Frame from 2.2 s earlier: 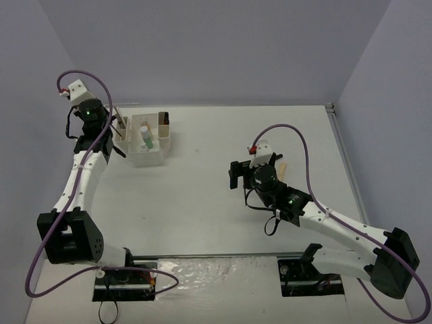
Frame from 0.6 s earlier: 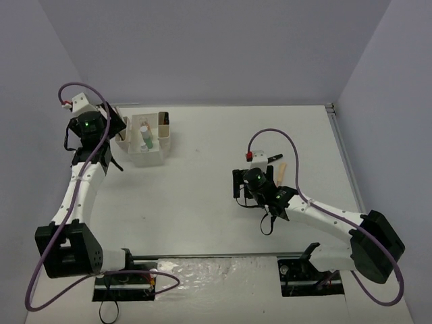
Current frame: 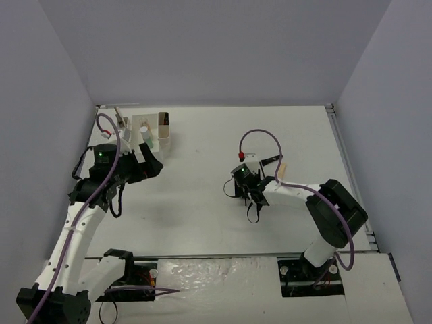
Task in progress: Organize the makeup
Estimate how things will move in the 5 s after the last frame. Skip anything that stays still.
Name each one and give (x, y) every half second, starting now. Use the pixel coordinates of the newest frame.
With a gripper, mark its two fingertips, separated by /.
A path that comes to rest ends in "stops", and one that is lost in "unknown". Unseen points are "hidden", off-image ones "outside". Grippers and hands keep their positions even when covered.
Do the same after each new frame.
black eyeliner pencil: (244, 190) (236, 187) (195, 184) (194, 188) (189, 176) (152, 150) hidden hidden hidden (118, 130) (118, 130)
robot's left gripper: (140, 171)/(161, 165) (152, 186)/(172, 180) (168, 182)/(187, 176) (184, 177)/(196, 174) (194, 171)/(194, 171) (160, 142)/(160, 142) (109, 109)/(110, 109) (106, 104)/(106, 104) (113, 123)/(115, 122) (102, 127)/(119, 119) (109, 143)/(132, 133)
robot's right gripper: (241, 190)/(249, 189) (236, 186)/(236, 186) (199, 191)/(199, 191) (192, 184)/(192, 184) (190, 185)/(193, 182) (205, 180)/(226, 170) (230, 176)/(253, 169) (233, 178)/(257, 172) (235, 180)/(259, 174) (246, 179)/(269, 176) (258, 177)/(276, 177)

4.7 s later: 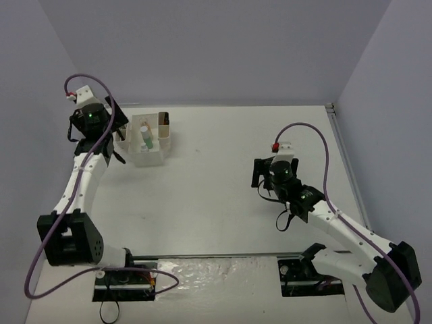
long black makeup pencil: (265, 179) (265, 179) (248, 182) (221, 186) (193, 191) (184, 191) (180, 183) (159, 160) (131, 137) hidden hidden
robot's left gripper: (97, 126)/(118, 114) (126, 167)/(148, 161) (135, 181)/(157, 177) (147, 182)/(168, 178) (163, 179)/(181, 173) (173, 176)/(187, 173) (182, 175)/(182, 175) (170, 159)/(170, 159) (112, 112)/(113, 112) (102, 103)/(102, 103) (111, 121)/(113, 120)
robot's right gripper: (255, 175)/(277, 174) (258, 177)/(272, 177) (260, 180)/(266, 180) (239, 183)/(239, 183) (192, 189)/(192, 189) (181, 189)/(181, 189) (181, 188)/(181, 188) (186, 185)/(207, 173) (237, 167)/(262, 163) (244, 172)/(269, 167) (250, 171)/(276, 167)

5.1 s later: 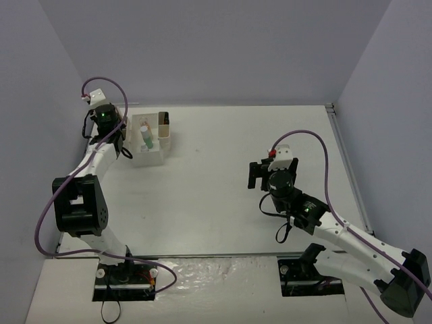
beige makeup tube: hidden (281, 176) (281, 176) (273, 174) (238, 168) (206, 165) (201, 163) (201, 161) (184, 153) (170, 131) hidden
robot's left gripper: (111, 122)/(114, 120) (101, 130)/(120, 119) (124, 159)/(146, 151) (138, 174)/(159, 169) (163, 173)/(182, 169) (191, 164)/(210, 163) (202, 161)/(209, 161) (204, 158)/(206, 158) (187, 145)/(189, 146) (161, 107)/(163, 107) (161, 107)/(163, 107)
robot's right gripper: (252, 170)/(277, 168) (271, 170)/(295, 175) (274, 183)/(291, 187) (278, 180)/(281, 181) (241, 178)/(244, 178) (209, 176)/(211, 175) (202, 176)/(204, 174) (199, 178)/(206, 172) (206, 173)/(227, 162) (236, 166)/(259, 160) (241, 168)/(264, 162)

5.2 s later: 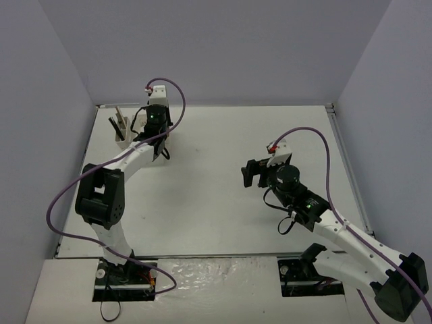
black makeup tube: hidden hidden hidden (271, 160) (271, 160) (271, 163) (272, 166) (274, 166) (275, 167) (274, 169) (254, 169)
robot's left gripper: (161, 111)/(163, 111) (161, 116)/(165, 116) (155, 118)/(168, 117) (134, 112)/(157, 108) (137, 151)/(160, 149) (133, 163)/(157, 161) (130, 163)/(155, 160) (131, 165)/(155, 162) stops
robot's right gripper: (243, 168)/(266, 163) (245, 169)/(269, 164) (249, 170)/(272, 165) (275, 148)/(296, 153) (275, 145)/(294, 149) (277, 155)/(296, 159) (280, 171)/(300, 175) (275, 165)/(295, 166) (264, 169)/(281, 164) (264, 174)/(278, 169) (263, 176)/(270, 174)

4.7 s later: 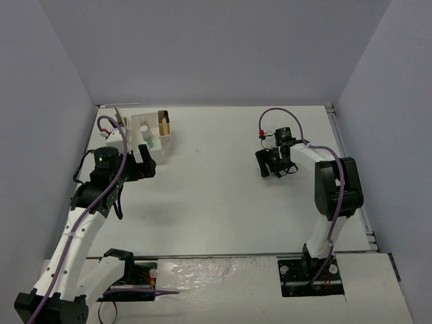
black makeup tube: (274, 169) (241, 169) (208, 169) (191, 171) (187, 170) (178, 156) (166, 136) hidden hidden hidden hidden
robot's left gripper: (130, 166)/(154, 163) (134, 165)/(157, 162) (161, 168)/(181, 164) (179, 169)/(194, 168) (187, 164)/(190, 164) (188, 163)/(189, 163) (166, 133)/(168, 133) (161, 111)/(163, 110) (163, 116)/(164, 116) (163, 123)/(165, 122) (148, 125)/(169, 123)
robot's right gripper: (262, 175)/(275, 170) (263, 179)/(265, 178) (214, 176)/(216, 174) (190, 181)/(191, 179) (187, 180)/(189, 178) (183, 186)/(197, 172) (210, 174)/(231, 162) (227, 173)/(248, 163) (231, 175)/(253, 164) (233, 175)/(254, 165) (236, 176)/(258, 165)

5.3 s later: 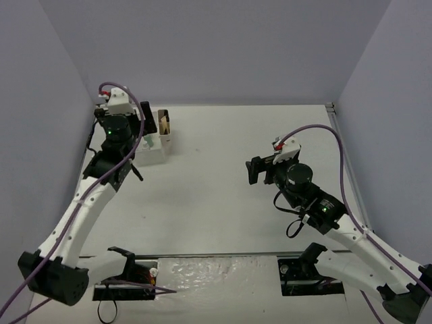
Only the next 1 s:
robot's left gripper: (121, 119)/(148, 115) (95, 174)/(126, 171) (107, 195)/(134, 192)
robot's right gripper: (248, 163)/(273, 155) (278, 158)/(307, 157) (291, 159)/(320, 161)

